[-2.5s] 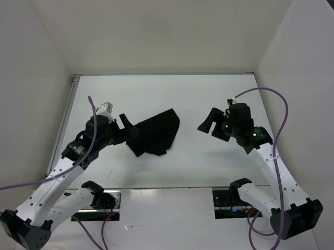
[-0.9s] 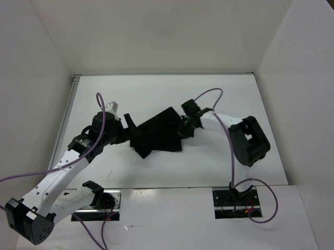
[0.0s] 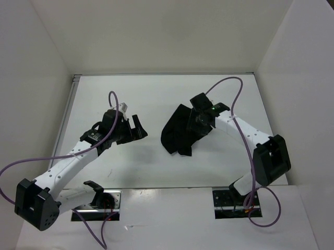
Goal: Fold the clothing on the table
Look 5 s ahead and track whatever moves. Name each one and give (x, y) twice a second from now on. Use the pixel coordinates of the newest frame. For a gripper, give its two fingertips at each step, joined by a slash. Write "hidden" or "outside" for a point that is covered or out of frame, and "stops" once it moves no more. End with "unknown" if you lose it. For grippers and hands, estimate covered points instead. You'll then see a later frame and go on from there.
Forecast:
black cloth garment: (183, 129) (183, 129) (183, 129) (183, 129) (182, 128) (179, 116) (188, 110) (175, 99) (169, 100) (172, 113) (172, 114)
robot's left gripper: (132, 138)/(147, 134) (133, 137)/(148, 133) (132, 137)/(147, 133) (132, 139)/(147, 135) (132, 139)/(146, 135) (132, 139)/(146, 135) (132, 139)/(146, 135) (131, 138)/(145, 134) (130, 139)/(145, 135) (136, 138)/(151, 134) (141, 124)/(144, 123)
robot's right gripper: (189, 130)/(198, 133) (179, 144)/(188, 148) (174, 143)/(181, 148) (177, 146)/(183, 150) (182, 144)/(183, 144) (178, 99)/(178, 99) (185, 90)/(185, 90) (167, 79)/(167, 79) (194, 113)/(200, 116) (200, 123)/(207, 128) (194, 131)/(200, 136)

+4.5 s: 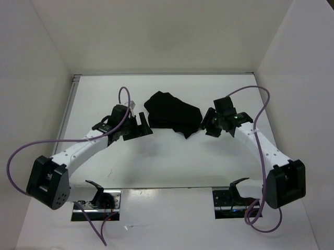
black cloth garment: (172, 114) (172, 114) (172, 114) (171, 115) (160, 121) (158, 124) (157, 124) (164, 126) (174, 128) (177, 139) (173, 150)
robot's left gripper: (138, 135)/(152, 132) (141, 126)/(144, 124) (147, 124)/(153, 119) (150, 122)/(150, 122) (143, 110)/(143, 110) (142, 118)/(142, 118) (142, 119)/(142, 119) (139, 119)/(139, 119) (138, 120)/(138, 120) (140, 125)/(140, 125) (140, 130)/(140, 130)
robot's right gripper: (199, 128)/(206, 133) (193, 131)/(200, 135) (193, 130)/(200, 135) (194, 131)/(200, 136) (185, 139)/(192, 144) (168, 148)/(175, 151) (162, 149)/(168, 153) (168, 151)/(168, 151) (197, 116)/(197, 116) (204, 125)/(204, 125) (202, 136)/(202, 136)

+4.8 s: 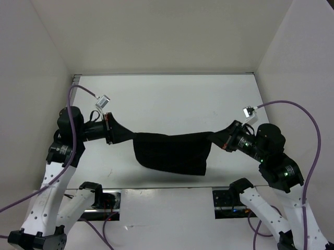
black cloth garment: (173, 153) (173, 145) (173, 122) (173, 117) (175, 134) (178, 131) (181, 125) (182, 123) stops
robot's left gripper: (137, 134)/(137, 134) (143, 117)/(143, 117) (139, 83)/(139, 83) (147, 153)/(147, 153) (144, 154)/(144, 154) (150, 139)/(150, 139) (154, 119)/(154, 119) (157, 108)/(157, 108) (155, 96)/(160, 89) (164, 108)/(164, 107) (171, 112)/(172, 111)
robot's right gripper: (207, 134)/(207, 134) (201, 118)/(201, 118) (205, 86)/(205, 86) (198, 152)/(198, 152) (195, 169)/(195, 169) (200, 147)/(200, 147) (207, 132)/(207, 132) (208, 125)/(208, 125) (208, 101)/(210, 104) (200, 107)/(201, 108) (198, 118)/(200, 119)

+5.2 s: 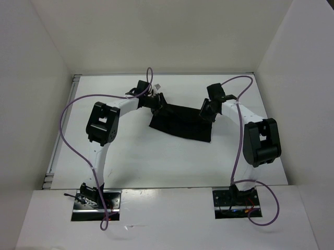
black cloth garment: (182, 122) (182, 122) (182, 122) (182, 122) (182, 122) (182, 121) (180, 120) (178, 119) (177, 118) (176, 117) (174, 117)
robot's left gripper: (169, 115)/(173, 112) (166, 101)/(175, 98) (166, 98)/(175, 99) (165, 106)/(174, 107) (165, 106)/(173, 107) (167, 110)/(167, 110) (166, 104)/(166, 104) (163, 102)/(163, 102) (162, 104)/(162, 104) (157, 107)/(158, 107) (144, 92)/(157, 92)
robot's right gripper: (197, 120)/(202, 122) (197, 118)/(201, 120) (197, 110)/(201, 112) (197, 112)/(202, 114) (198, 113)/(202, 115) (198, 112)/(202, 114) (203, 115)/(207, 117) (203, 119)/(207, 121) (206, 115)/(209, 117) (205, 113)/(208, 115) (210, 102)/(214, 105)

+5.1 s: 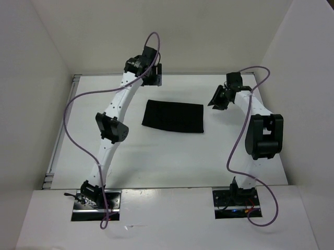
black cloth garment: (174, 117) (173, 117) (172, 117) (182, 119) (193, 123) (194, 123) (194, 123) (195, 123) (198, 125) (194, 124) (190, 124)
robot's left gripper: (145, 86)/(158, 86) (163, 96)/(176, 99) (161, 98)/(175, 100) (169, 121)/(180, 123) (174, 120)/(185, 121) (186, 116)/(190, 115) (193, 124)/(193, 124) (191, 129)/(191, 129) (195, 134)/(195, 134) (193, 137)/(193, 137) (191, 137)/(191, 137)
robot's right gripper: (209, 105)/(213, 108) (200, 123)/(204, 125) (197, 124)/(197, 124) (210, 128)/(210, 128) (219, 132)/(219, 132) (219, 133)/(219, 133) (219, 132)/(219, 132) (220, 130)/(220, 130) (218, 129)/(218, 129) (199, 117)/(199, 117) (187, 117)/(187, 117)

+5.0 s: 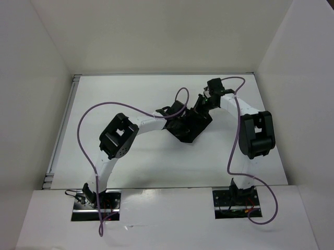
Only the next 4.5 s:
black cloth garment: (190, 124) (187, 123) (182, 121) (181, 122) stops
robot's left gripper: (191, 137)/(191, 137) (189, 135)/(189, 135) (189, 133)/(190, 132) (178, 124)/(182, 124) (173, 110)/(177, 109) (169, 115)/(169, 115) (167, 123)/(167, 123) stops
robot's right gripper: (187, 117)/(187, 117) (185, 116)/(185, 116) (187, 116)/(187, 116) (189, 123)/(189, 123) (190, 123)/(190, 123) (190, 123)/(190, 123) (190, 122)/(190, 122) (181, 117)/(181, 117) (175, 121)/(175, 121) (169, 115)/(169, 115)

